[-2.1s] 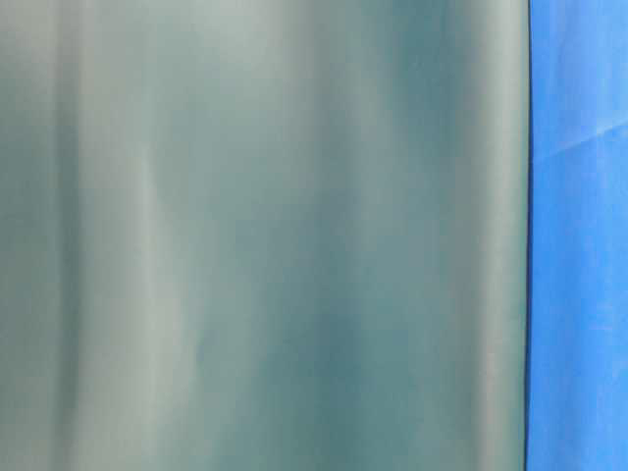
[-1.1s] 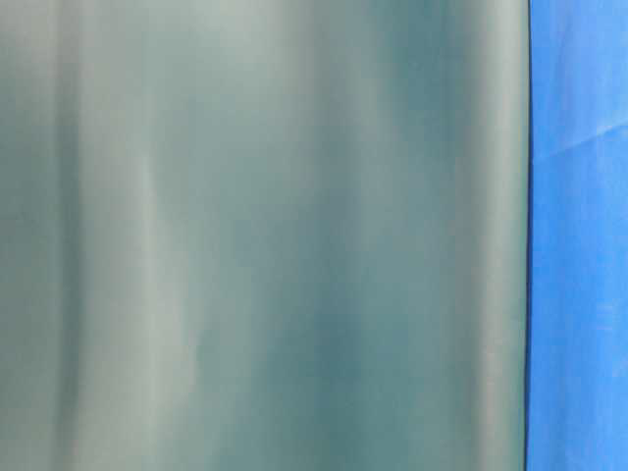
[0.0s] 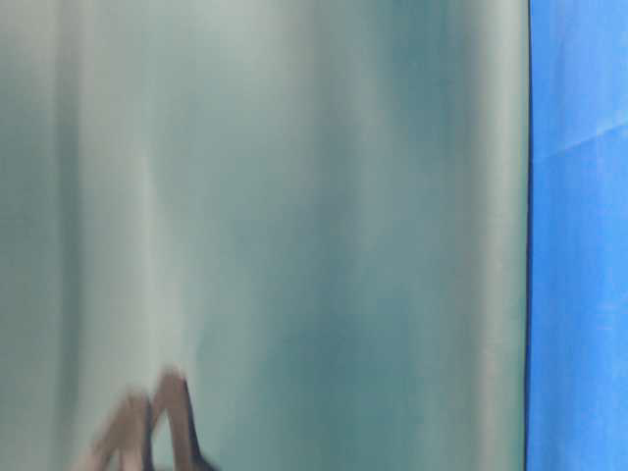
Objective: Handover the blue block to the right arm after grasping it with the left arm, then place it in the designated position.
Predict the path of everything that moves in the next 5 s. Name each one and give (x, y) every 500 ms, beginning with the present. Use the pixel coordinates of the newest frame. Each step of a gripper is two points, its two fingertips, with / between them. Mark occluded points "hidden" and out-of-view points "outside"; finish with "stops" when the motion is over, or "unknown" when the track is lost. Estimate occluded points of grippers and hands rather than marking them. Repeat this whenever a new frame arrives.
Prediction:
left gripper: (137, 394)/(174, 371) (170, 271)/(200, 269) (202, 147)/(226, 168) (232, 74)/(251, 107) (260, 75)/(273, 107) (287, 75)/(296, 107) (305, 78)/(310, 109) (325, 84)/(327, 114) (519, 93)/(513, 104) (626, 98)/(626, 110) (626, 106)/(626, 118)

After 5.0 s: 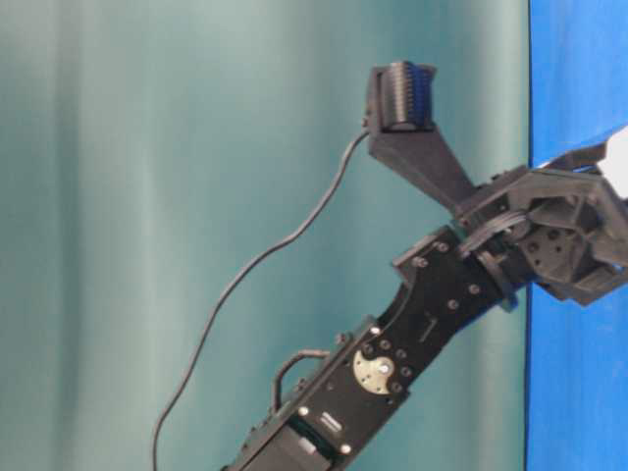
blue block: hidden hidden hidden hidden (380, 112) (262, 114) (243, 120) (243, 120) (243, 120) (241, 123) (174, 184)
left gripper: (626, 106)/(626, 118) (626, 109)/(626, 119) (626, 113)/(626, 120) (594, 112)/(592, 120) (427, 101)/(415, 118) (301, 100)/(296, 120) (281, 105)/(283, 126) (281, 105)/(283, 126) (281, 105)/(283, 126) (278, 107)/(280, 128) (202, 161)/(215, 179)

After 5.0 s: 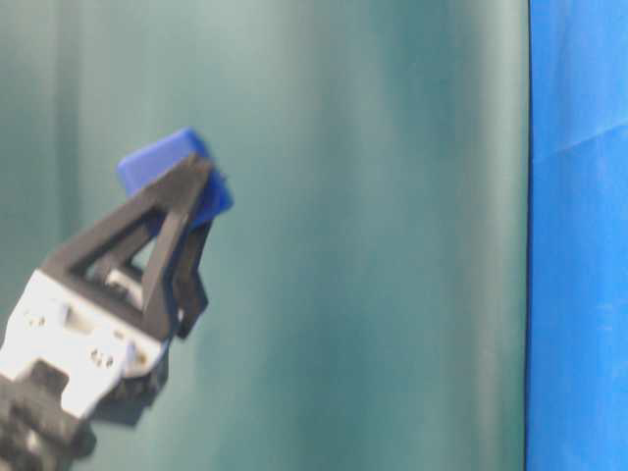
blue block: (175, 183) (148, 237) (121, 290) (123, 291) (125, 291) (127, 292) (129, 293) stops
left gripper: (203, 160)/(216, 178) (168, 212)/(188, 221) (132, 263)/(161, 263) (135, 264)/(164, 263) (137, 264)/(166, 264) (140, 265)/(169, 264) stops

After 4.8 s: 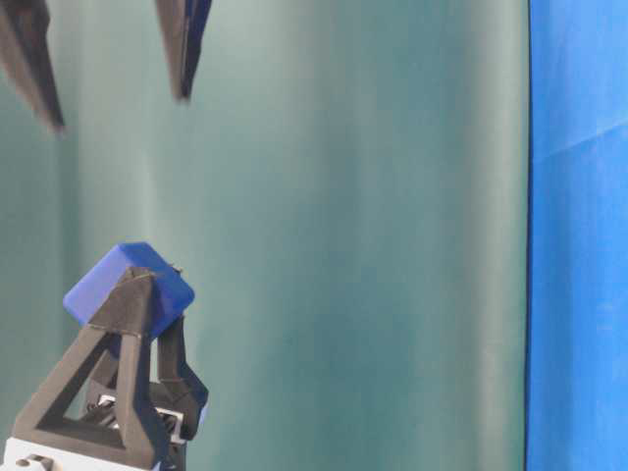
blue block: (129, 296) (127, 298) (126, 298) (126, 298) (125, 299) (122, 289) (108, 224) (93, 159) (90, 126) (96, 116) (101, 106)
left gripper: (141, 269)/(171, 268) (140, 271)/(170, 270) (140, 271)/(170, 270) (140, 272)/(170, 270) (139, 273)/(170, 270) (135, 276)/(172, 269) (132, 278)/(171, 270) stops
right gripper: (60, 131)/(182, 100) (81, 285)/(198, 251) (81, 304)/(196, 271) (81, 321)/(193, 289) (80, 335)/(191, 303) (76, 323)/(186, 293) (64, 260)/(172, 231) (52, 196)/(157, 169) (58, 157)/(142, 137) (78, 137)/(125, 127) (98, 117)/(109, 117)

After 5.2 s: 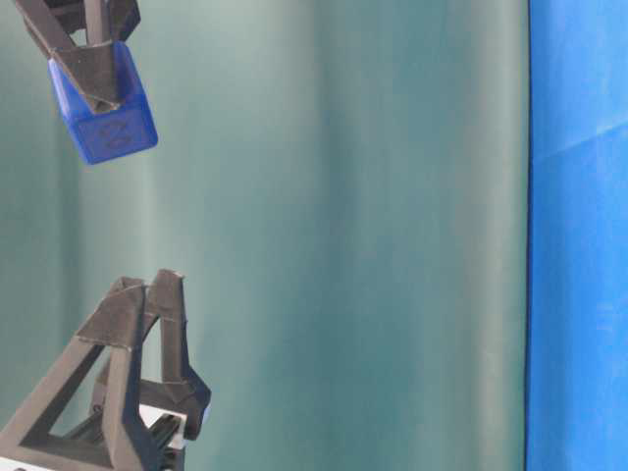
blue block: (103, 102) (108, 102) (115, 101) (175, 77) (251, 49) (253, 49) (305, 63) (423, 93) (568, 123) hidden hidden
right gripper: (106, 108)/(102, 113) (112, 107)/(107, 112) (119, 107)/(114, 112) (188, 81)/(174, 88) (269, 47)/(250, 64) (271, 46)/(252, 64) (329, 58)/(304, 78) (458, 84)/(420, 109) (584, 109)/(565, 134) (626, 130)/(626, 157) (626, 138)/(626, 166)

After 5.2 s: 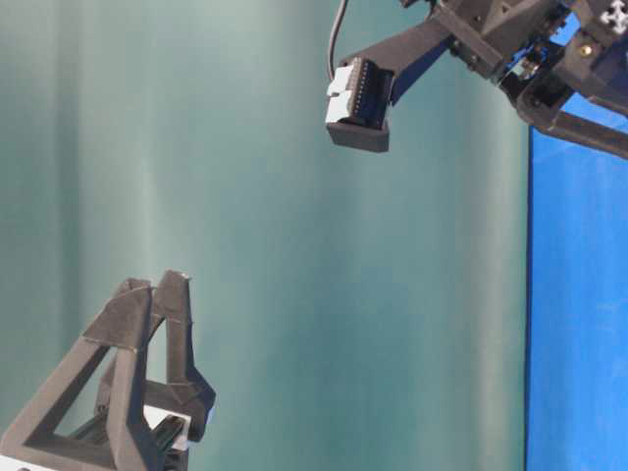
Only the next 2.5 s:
right gripper: (626, 138)/(626, 167) (626, 147)/(626, 172) (564, 152)/(542, 170) (401, 125)/(380, 137) (251, 89)/(244, 95) (194, 73)/(188, 78)

